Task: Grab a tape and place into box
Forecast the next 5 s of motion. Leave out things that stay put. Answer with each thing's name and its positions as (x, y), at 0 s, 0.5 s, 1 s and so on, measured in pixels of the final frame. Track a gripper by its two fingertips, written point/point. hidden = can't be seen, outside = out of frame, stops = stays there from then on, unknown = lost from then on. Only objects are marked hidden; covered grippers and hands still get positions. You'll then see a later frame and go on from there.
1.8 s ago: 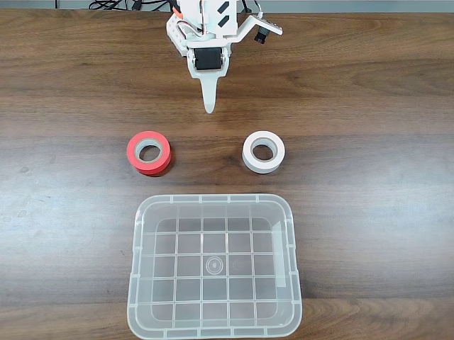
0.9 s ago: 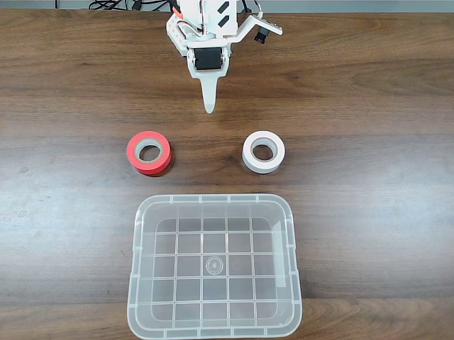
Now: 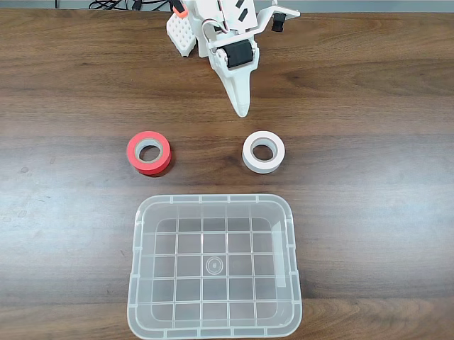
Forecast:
white tape roll: (263, 152) (263, 152) (263, 152) (263, 152) (263, 152) (263, 152) (260, 147) (262, 143) (254, 167) (241, 197) (229, 227)
gripper: (246, 120)/(246, 120) (251, 114)/(251, 114) (243, 128)/(243, 128) (257, 165)/(257, 165) (274, 161)/(280, 169) (272, 159)/(281, 171) (268, 162)/(273, 168) (271, 161)/(274, 165) (266, 137)/(270, 141) (241, 152)/(244, 156) (235, 241)/(237, 247)

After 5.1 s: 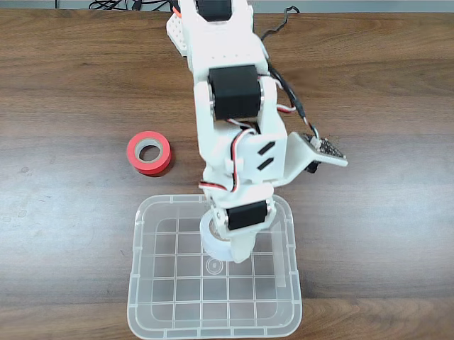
white tape roll: (227, 233) (226, 275) (225, 291) stops
gripper: (235, 253)/(237, 258) (227, 266)/(230, 276) (220, 256)/(227, 276) (220, 242)/(223, 252) (219, 178)/(219, 178) (221, 57)/(221, 57) (220, 49)/(221, 49) (218, 99)/(218, 99) (209, 109)/(209, 109) stops

